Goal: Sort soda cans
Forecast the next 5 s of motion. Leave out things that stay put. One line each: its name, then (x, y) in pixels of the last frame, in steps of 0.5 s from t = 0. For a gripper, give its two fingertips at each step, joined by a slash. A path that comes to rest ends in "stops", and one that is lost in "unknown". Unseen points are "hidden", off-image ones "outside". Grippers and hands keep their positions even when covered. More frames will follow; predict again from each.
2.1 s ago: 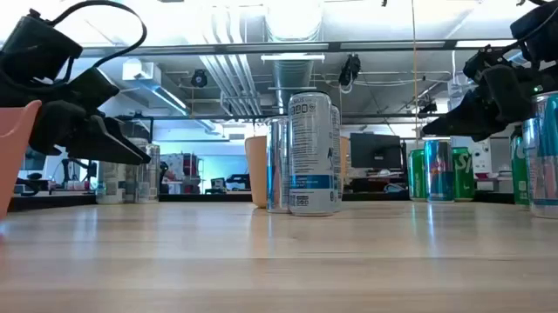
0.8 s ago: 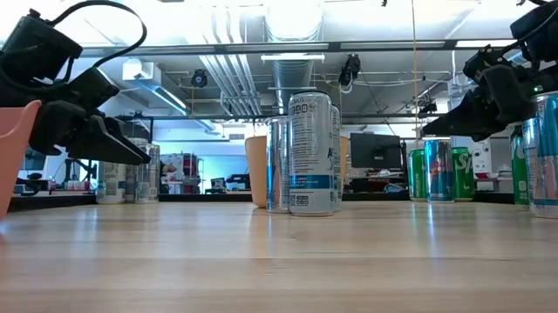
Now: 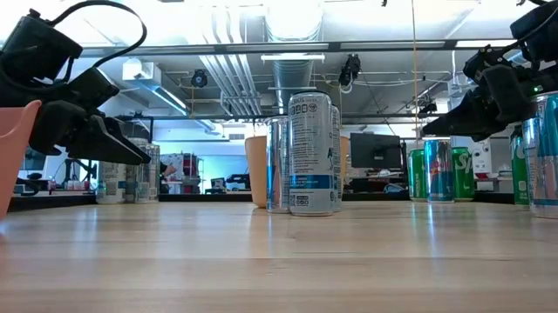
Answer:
orange plastic bin: (296, 172) (296, 172) (296, 172) (296, 172) (296, 172) (297, 172) (303, 168) (308, 161) (305, 157) (308, 171) (308, 171)
left gripper: (142, 163)/(151, 159) (142, 163)/(151, 159) (147, 146)/(154, 147) (164, 69)/(169, 89) (160, 23)/(168, 55) (163, 15)/(165, 41) (147, 3)/(149, 29) (149, 17)/(150, 43) (151, 14)/(152, 40) (135, 32)/(136, 51) (72, 83)/(77, 77)
right gripper: (425, 133)/(422, 130) (423, 117)/(421, 115) (408, 50)/(406, 52) (358, 40)/(355, 37) (339, 81)/(334, 79) (353, 136)/(339, 135) (350, 161)/(336, 154) (352, 154)/(345, 150) (351, 144)/(344, 141) (356, 139)/(343, 135) (358, 80)/(343, 81)

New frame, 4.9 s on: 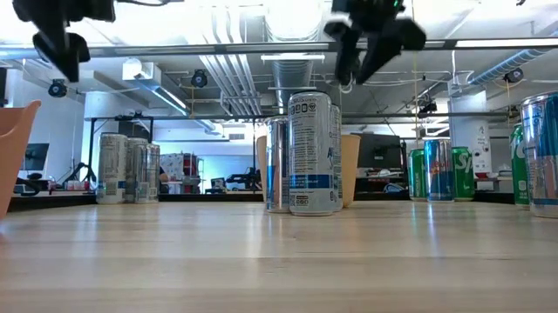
pink plastic bin: (10, 158) (13, 156) (15, 154) (17, 152) (99, 161) (189, 169) stops
left gripper: (73, 82)/(78, 76) (65, 87)/(70, 81) (56, 92)/(62, 86) (48, 97)/(54, 90) (169, 115)/(173, 110) (213, 136)/(215, 133) (212, 150)/(218, 148) (207, 105)/(212, 103) (179, 99)/(185, 86) (156, 119)/(166, 104) (145, 139)/(161, 133)
right gripper: (359, 83)/(343, 85) (355, 66)/(343, 66) (351, 49)/(343, 47) (347, 31)/(344, 28) (351, 23)/(348, 21) (361, 32)/(357, 29) (371, 51)/(360, 54) (356, 102)/(346, 100) (349, 141)/(338, 136) (348, 152)/(339, 147) (348, 150)/(342, 146)

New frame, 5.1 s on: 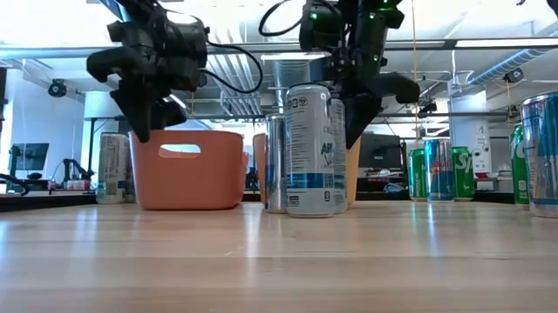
silver Celsius can: (326, 156) (329, 153) (333, 150) (338, 151) (343, 151) stops
left gripper: (143, 143)/(160, 139) (137, 139)/(150, 137) (133, 135)/(143, 135) (146, 121)/(157, 118) (183, 86)/(188, 70) (166, 91)/(170, 81) (154, 95)/(157, 89) (162, 94)/(165, 87) (167, 90)/(171, 82) (183, 57)/(187, 55) (197, 9)/(200, 25)
right gripper: (348, 150)/(343, 146) (349, 140)/(344, 137) (350, 132)/(344, 129) (354, 118)/(346, 116) (369, 90)/(359, 90) (359, 123)/(349, 121) (350, 143)/(341, 140) (344, 122)/(336, 118) (351, 121)/(343, 117) (375, 61)/(371, 58) outside

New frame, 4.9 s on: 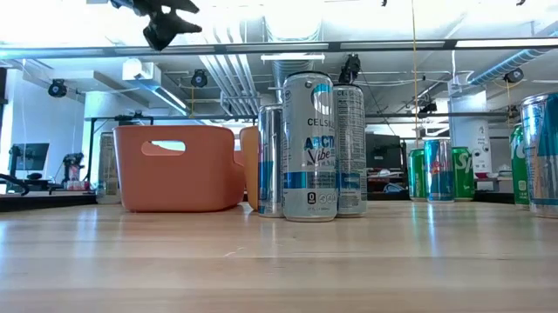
dark teal plastic bin: hidden hidden hidden (534, 123) (487, 54) (414, 21) (417, 44) (444, 86) (433, 113) (422, 136) (412, 159)
left gripper: (199, 10)/(201, 30) (191, 2)/(195, 6) (183, 1)/(187, 5) (166, 6)/(171, 10) (156, 5)/(161, 9) (154, 7)/(159, 11) (154, 13)/(159, 17) (154, 14)/(158, 17) (152, 19)/(156, 22) (147, 30)/(152, 31) (143, 42)/(148, 40)
right gripper: outside outside outside outside outside outside outside (414, 37)/(419, 33) (403, 71)/(407, 66) (390, 86)/(390, 82) (377, 102)/(372, 98)

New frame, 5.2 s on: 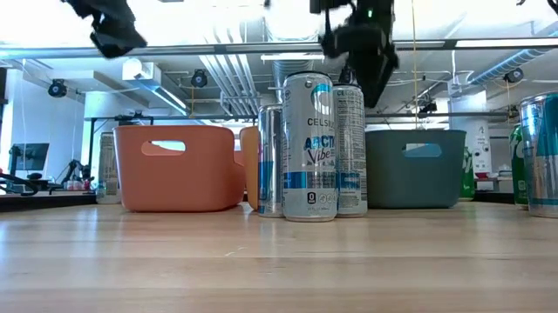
orange plastic bin: (300, 169) (299, 169) (294, 169) (288, 169) (279, 169) (280, 169) (282, 169) stops
pink plastic bin: (180, 168) (180, 168) (179, 168) (173, 168) (164, 168) (164, 168) (164, 168) (164, 168) (164, 168) (162, 167) (159, 166)
left gripper: (141, 46)/(146, 43) (141, 88)/(146, 84) (147, 99)/(152, 95) (167, 89)/(172, 85) (161, 86)/(166, 82) (159, 92)/(164, 89) (159, 95)/(164, 92) (155, 105)/(160, 102) (143, 129)/(153, 124) (152, 143)/(158, 138) (155, 143)/(160, 138)
right gripper: (371, 108)/(365, 104) (366, 142)/(359, 138) (358, 143)/(351, 140) (348, 141)/(341, 138) (325, 132)/(318, 129) (311, 127)/(305, 124) (337, 126)/(332, 123) (374, 101)/(370, 97) (408, 131)/(405, 126) (403, 145)/(404, 138) (407, 147)/(406, 142)

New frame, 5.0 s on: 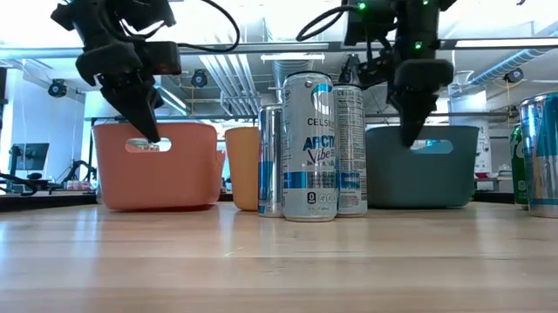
dark teal plastic bin: (416, 167) (420, 167) (421, 167) (422, 167) (428, 166) stops
left gripper: (155, 143)/(160, 138) (144, 145)/(149, 140) (143, 146)/(148, 141) (143, 146)/(148, 142) (142, 146)/(148, 142) (142, 143)/(150, 137) (142, 139)/(153, 133) (151, 129)/(160, 122) (160, 101)/(166, 98) (114, 135)/(128, 134) (90, 140)/(106, 138)
right gripper: (407, 147)/(406, 142) (411, 144)/(409, 140) (424, 143)/(418, 138) (441, 143)/(432, 137) (447, 142)/(442, 137) (442, 142)/(436, 137) (432, 134)/(423, 130) (402, 90)/(393, 91) (363, 58)/(358, 55) (354, 76)/(349, 73) (354, 76)/(349, 74)

